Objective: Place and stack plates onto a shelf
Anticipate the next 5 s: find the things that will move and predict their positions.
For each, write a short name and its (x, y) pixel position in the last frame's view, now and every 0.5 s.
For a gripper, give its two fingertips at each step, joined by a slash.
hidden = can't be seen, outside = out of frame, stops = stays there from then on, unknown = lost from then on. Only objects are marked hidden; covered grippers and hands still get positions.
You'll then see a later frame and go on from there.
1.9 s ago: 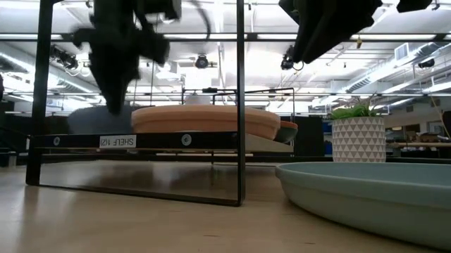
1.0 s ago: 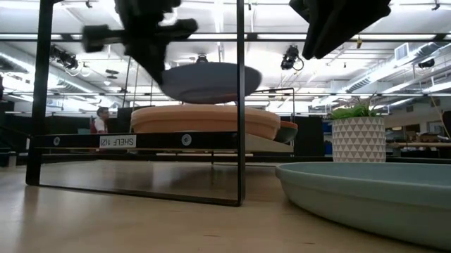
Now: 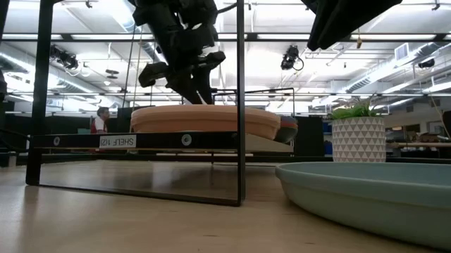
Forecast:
pale green plate: (409, 200) (409, 200) (409, 200) (409, 200) (409, 200) (409, 200) (409, 200) (424, 194) (386, 112) (264, 70) (213, 105)
robot's left gripper: (209, 103)/(202, 106) (200, 74)/(190, 77) outside (153, 25)/(141, 20) (139, 33)/(129, 27) (145, 40)/(138, 35) (147, 44)/(140, 39) (145, 46)/(138, 41) (146, 45)/(140, 39) (158, 24)/(153, 18) (158, 22)/(153, 14)
robot's right gripper: (320, 47)/(312, 49) (329, 47)/(320, 49) (335, 49)/(326, 52) (348, 75)/(340, 80) (372, 100)/(364, 106) (406, 150)/(395, 150) (415, 180)/(396, 177) (405, 182)/(405, 182) (360, 99)/(360, 99) (274, 79)/(274, 79) (228, 102)/(228, 103)

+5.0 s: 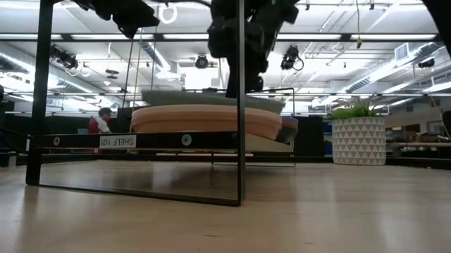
pale green plate: (213, 105) (206, 112) (206, 112) (206, 112) (206, 112) (206, 112) (208, 112) (210, 112) stops
tan plate: hidden hidden hidden hidden hidden hidden (366, 73) (277, 78) (213, 102) (213, 96) (213, 96)
robot's left gripper: (158, 22)/(153, 14) (155, 28)/(150, 20) (143, 47)/(137, 39) (143, 49)/(138, 42) (143, 49)/(138, 42) (143, 49)/(138, 42) (145, 45)/(141, 38) (146, 0)/outside outside (135, 9)/outside (128, 22)/(121, 11)
robot's right gripper: (228, 102)/(228, 103) (227, 71)/(227, 76) (391, 65)/(375, 73) outside outside outside (312, 69)/(312, 69) (240, 70)/(240, 71) (224, 90)/(224, 92) (255, 73)/(253, 78) (274, 101)/(269, 101)

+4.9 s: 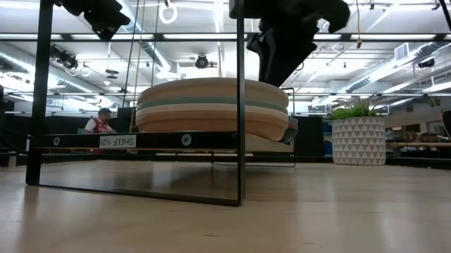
pale green plate: (212, 112) (215, 112) (215, 112) (200, 112) (195, 112) stops
tan plate: (213, 96) (214, 99) (214, 99) (200, 104) (195, 105) stops
peach plate: (212, 119) (215, 119) (215, 119) (200, 118) (195, 118) stops
orange plate: (212, 125) (215, 125) (215, 125) (200, 125) (195, 124) stops
robot's left gripper: (128, 22)/(121, 11) (128, 22)/(121, 11) (123, 30)/(116, 18) (122, 32)/(115, 20) (99, 40)/(90, 26) (44, 53)/(33, 36) outside outside outside outside outside
robot's right gripper: (267, 94)/(263, 95) (274, 110)/(267, 109) (297, 100)/(291, 99) (294, 122)/(290, 121) (300, 124)/(295, 122) (331, 110)/(326, 107) (331, 100)/(327, 98) (304, 82)/(301, 80) (300, 85)/(297, 83) stops

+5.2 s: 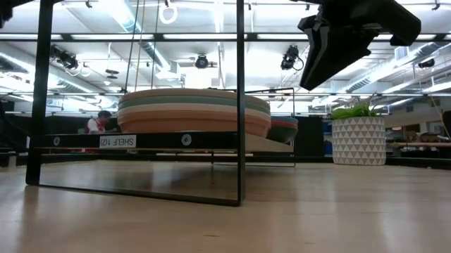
magenta plate: hidden hidden (195, 28) (198, 35) (203, 33) (211, 42) (221, 56) (232, 73) (245, 93) (254, 110) (254, 114)
robot's left gripper: outside outside (162, 44)/(162, 43) (168, 70)/(168, 69) (171, 65)/(172, 65) (172, 65)/(173, 60) (169, 58)/(173, 46) (164, 44)/(165, 33) (162, 46)/(164, 36) (158, 50)/(160, 39) (159, 46)/(157, 35)
robot's right gripper: (306, 88)/(303, 87) (285, 35)/(283, 31) (265, 18)/(257, 3) (244, 19)/outside (236, 33)/(226, 17) (235, 31)/(228, 20) (246, 47)/(239, 37) (265, 83)/(263, 76) (267, 102)/(264, 97) (272, 105)/(265, 96) (288, 77)/(287, 74)

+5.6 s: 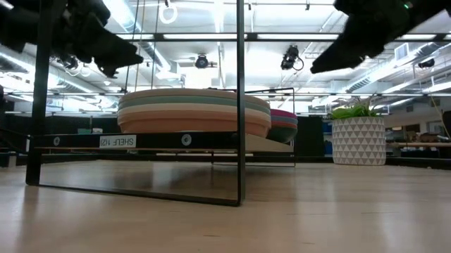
robot's left gripper: (142, 60)/(136, 52) (131, 70)/(126, 62) (125, 71)/(119, 64) (124, 76)/(120, 67) stops
robot's right gripper: (310, 66)/(309, 71) (335, 70)/(333, 77) (345, 61)/(341, 70) stops

